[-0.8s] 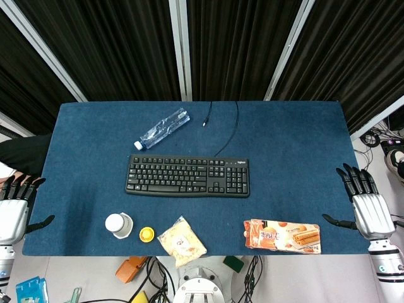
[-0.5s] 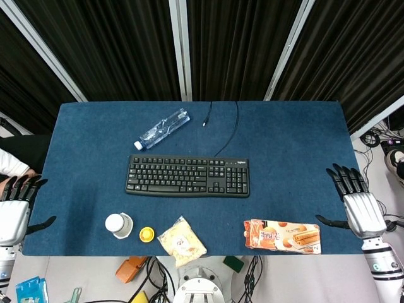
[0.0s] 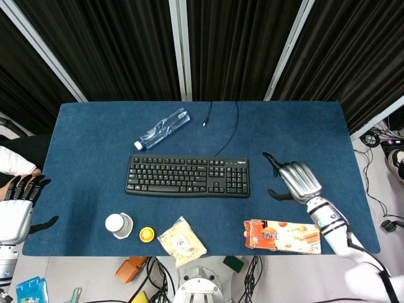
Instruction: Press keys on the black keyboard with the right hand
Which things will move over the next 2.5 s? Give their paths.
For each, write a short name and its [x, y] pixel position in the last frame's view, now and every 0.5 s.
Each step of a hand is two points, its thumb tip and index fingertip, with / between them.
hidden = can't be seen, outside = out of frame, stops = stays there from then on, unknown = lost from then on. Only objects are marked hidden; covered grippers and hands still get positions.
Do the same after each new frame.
right robot hand: [268, 190]/[263, 153] [235, 181]/[227, 154] [213, 178]/[204, 156] [209, 180]/[199, 159] [209, 175]/[199, 153] [263, 165]/[261, 126]

